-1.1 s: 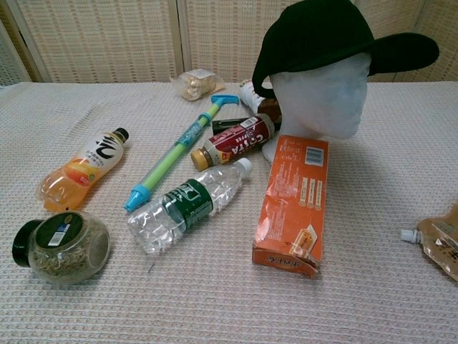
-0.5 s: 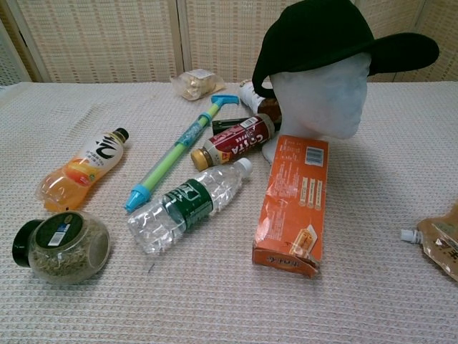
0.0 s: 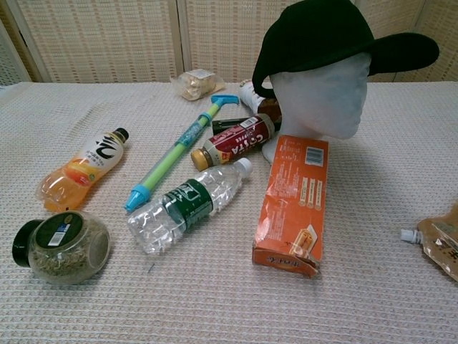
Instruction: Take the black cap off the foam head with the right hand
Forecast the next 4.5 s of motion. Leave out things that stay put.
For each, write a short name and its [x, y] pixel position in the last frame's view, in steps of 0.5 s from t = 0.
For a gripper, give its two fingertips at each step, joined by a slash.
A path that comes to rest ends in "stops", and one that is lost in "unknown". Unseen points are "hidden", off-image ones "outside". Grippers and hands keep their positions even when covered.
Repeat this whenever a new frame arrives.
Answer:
black baseball cap: [335, 42] [335, 43] [336, 45] [339, 30] [338, 14] [338, 10] [390, 29] [429, 85] [426, 123] [422, 143]
black gripper: outside outside [387, 47]/[424, 72] [394, 30]/[402, 41] outside outside outside outside outside outside

